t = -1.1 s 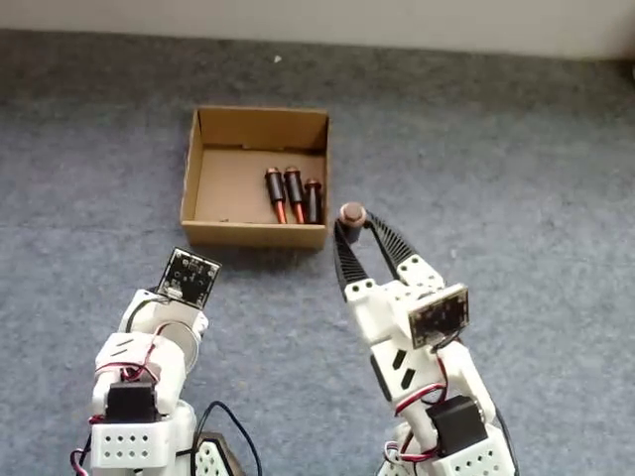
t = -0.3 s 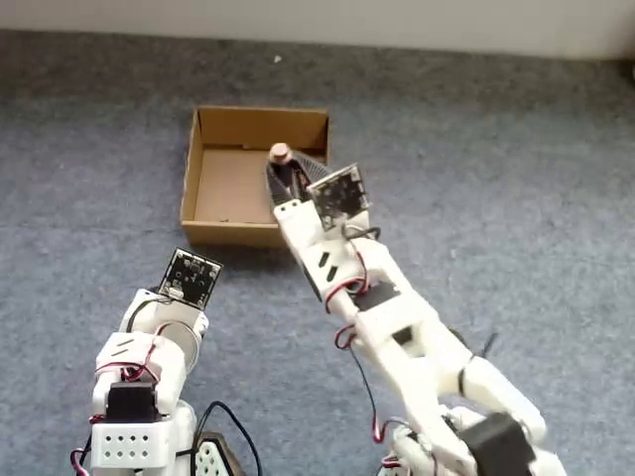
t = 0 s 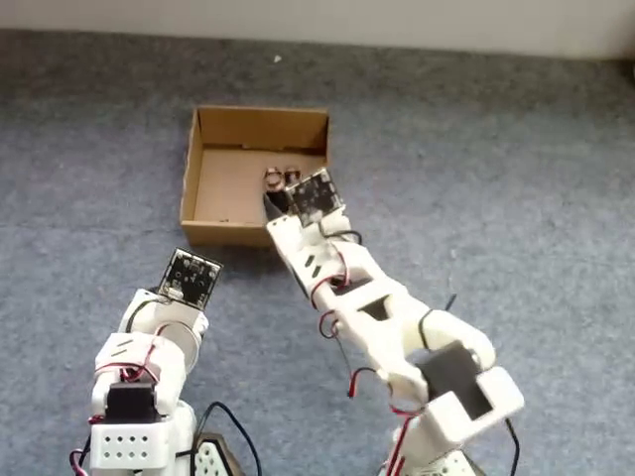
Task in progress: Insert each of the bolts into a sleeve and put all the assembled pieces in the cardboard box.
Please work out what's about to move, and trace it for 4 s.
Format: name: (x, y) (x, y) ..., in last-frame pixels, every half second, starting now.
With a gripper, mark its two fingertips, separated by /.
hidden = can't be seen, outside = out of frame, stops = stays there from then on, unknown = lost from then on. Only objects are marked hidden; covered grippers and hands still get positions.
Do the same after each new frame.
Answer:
copper bolt in black sleeve: (278, 193) (272, 191) (249, 213) stops
left gripper: (159, 297)/(173, 300) (159, 297)/(173, 300) (159, 297)/(173, 300) (159, 297)/(173, 300) (159, 297)/(173, 300) (159, 297)/(173, 300) (157, 303)/(171, 307) (151, 320)/(165, 323) (146, 337)/(160, 340)
right gripper: (265, 194)/(290, 185) (266, 201)/(295, 188) (272, 202)/(300, 186) (306, 193)/(332, 179) (358, 197)/(385, 187) (389, 212)/(415, 205) (394, 255)/(416, 252) (393, 292)/(412, 289) (393, 328)/(408, 327)

